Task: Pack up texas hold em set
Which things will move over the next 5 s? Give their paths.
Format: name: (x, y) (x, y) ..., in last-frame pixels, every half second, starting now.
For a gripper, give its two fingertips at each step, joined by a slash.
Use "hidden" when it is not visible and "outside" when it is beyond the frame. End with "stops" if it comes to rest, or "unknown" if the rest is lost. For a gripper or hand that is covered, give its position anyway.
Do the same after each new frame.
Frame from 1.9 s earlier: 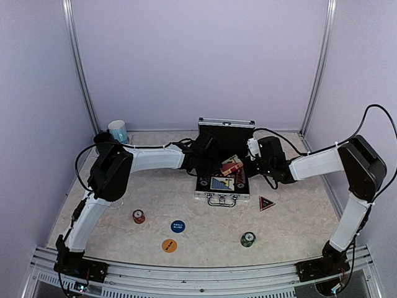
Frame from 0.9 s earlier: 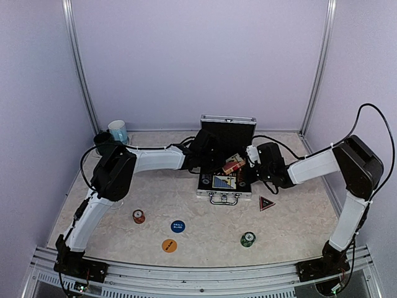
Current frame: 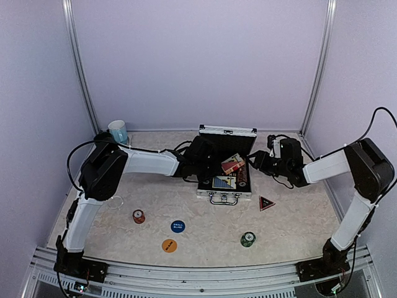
red card deck: (233, 164) (232, 164) (232, 164) (232, 164) (235, 164) (229, 157) (226, 160) (223, 163) (222, 165) stops
robot's left gripper: (219, 171)/(220, 170) (219, 167)/(221, 166) (219, 155)/(221, 154) (218, 154)/(221, 154) (218, 154)/(220, 153) (217, 155)/(219, 154) (216, 153)/(218, 152) (216, 153)/(218, 152) (216, 153)/(218, 152) (214, 156)/(216, 155) (213, 158)/(216, 157)
robot's right gripper: (247, 158)/(255, 162) (242, 161)/(248, 166) (239, 157)/(244, 162) (241, 159)/(243, 161) (249, 163)/(250, 165) (240, 154)/(241, 156) (235, 158)/(238, 160) (228, 156)/(235, 162) (231, 154)/(240, 161) (234, 148)/(243, 153) (236, 135)/(246, 140)

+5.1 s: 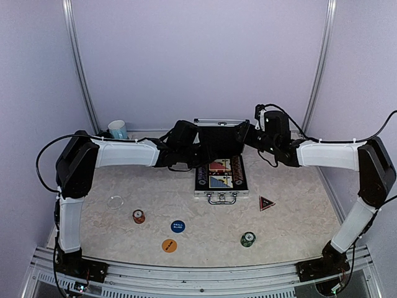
robot's left gripper: (213, 158)/(216, 157) (213, 159)/(218, 157) (209, 182)/(214, 180) (205, 169)/(210, 167) (200, 171)/(205, 170) (192, 171)/(198, 169) (192, 172)/(198, 171) (185, 171)/(197, 169) (168, 175)/(192, 175) (157, 172)/(180, 170) (151, 173)/(174, 171)
robot's right gripper: (233, 129)/(243, 134) (224, 125)/(235, 129) (225, 127)/(235, 131) (226, 137)/(236, 140) (225, 126)/(235, 129) (219, 120)/(230, 123) (225, 126)/(236, 129) (234, 134)/(248, 137) (237, 166)/(259, 166) (236, 214)/(260, 206) (235, 239)/(258, 227)

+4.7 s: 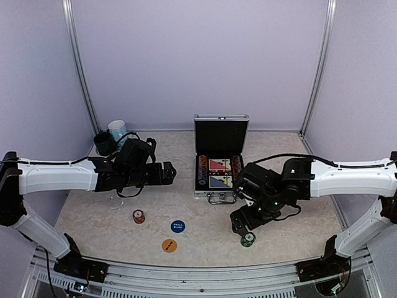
green chip stack: (248, 239) (248, 239) hidden hidden hidden hidden hidden hidden hidden (232, 216) (232, 217)
green poker chip: (247, 241) (247, 241) hidden hidden hidden hidden hidden (236, 224) stops
robot's left gripper: (152, 174)/(175, 172) (150, 175)/(174, 173) (151, 175)/(174, 173) (151, 175)/(175, 173) (151, 175)/(175, 173) (151, 175)/(175, 173) (151, 175)/(175, 173) (152, 175)/(175, 172) (167, 185)/(186, 179) (194, 202)/(210, 196) (209, 209)/(222, 202)
robot's right gripper: (233, 230)/(257, 219) (236, 243)/(258, 231) (236, 247)/(255, 237) (239, 247)/(253, 239) (241, 246)/(251, 240) (242, 246)/(251, 240) (236, 235)/(244, 230) (228, 221)/(237, 216) (229, 215)/(237, 209) (230, 217)/(238, 210) (230, 221)/(237, 214)

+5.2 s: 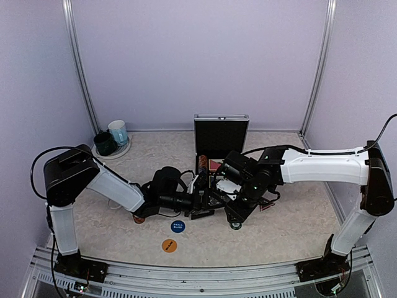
robot's left gripper: (214, 212)/(225, 204) (221, 214)/(230, 206) (225, 216)/(232, 208) (226, 219)/(232, 210) (227, 220)/(232, 212) (223, 223)/(228, 212) (223, 219)/(227, 206) (224, 219)/(227, 205) (228, 219)/(232, 206) (229, 219)/(232, 207) (229, 223)/(231, 211)

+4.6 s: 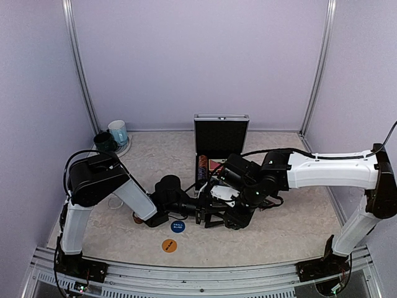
green chip stack: (231, 221) (230, 221) (229, 222) (228, 222) (228, 218) (227, 203) (228, 189) (235, 178) (236, 175) hidden hidden
robot's left gripper: (229, 221)/(232, 208) (228, 224)/(231, 212) (230, 224)/(233, 213) (232, 222)/(233, 216) (233, 221)/(234, 216) (227, 208)/(228, 206) (226, 186)/(228, 185) (236, 172)/(238, 173) (236, 170)/(238, 173) (243, 178)/(245, 182) (241, 179)/(243, 184)
robot's right gripper: (228, 225)/(233, 216) (229, 225)/(234, 217) (226, 227)/(231, 219) (226, 228)/(231, 221) (228, 227)/(233, 219) (221, 222)/(235, 203) (229, 209)/(247, 191) (240, 190)/(262, 176) (242, 186)/(265, 173) stops

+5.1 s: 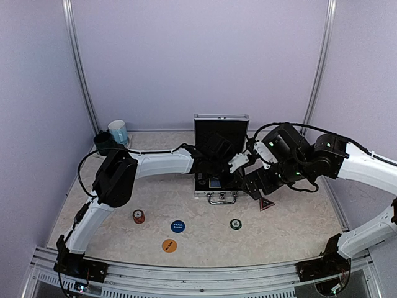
robot's left gripper: (241, 180)/(243, 184) (240, 173)/(245, 187) (234, 172)/(240, 184) (237, 174)/(242, 187) (236, 174)/(242, 186) (237, 176)/(243, 188) (235, 175)/(241, 187) (234, 172)/(241, 185) (230, 172)/(241, 187) (228, 160)/(243, 176) (198, 167)/(220, 178)
robot's right gripper: (243, 187)/(265, 176) (242, 188)/(265, 176) (243, 189)/(265, 178) (242, 189)/(265, 178) (242, 190)/(265, 178) (242, 190)/(265, 178) (242, 190)/(265, 178) (242, 191)/(265, 179) (242, 193)/(265, 181) (241, 199)/(264, 187) (239, 223)/(259, 209)

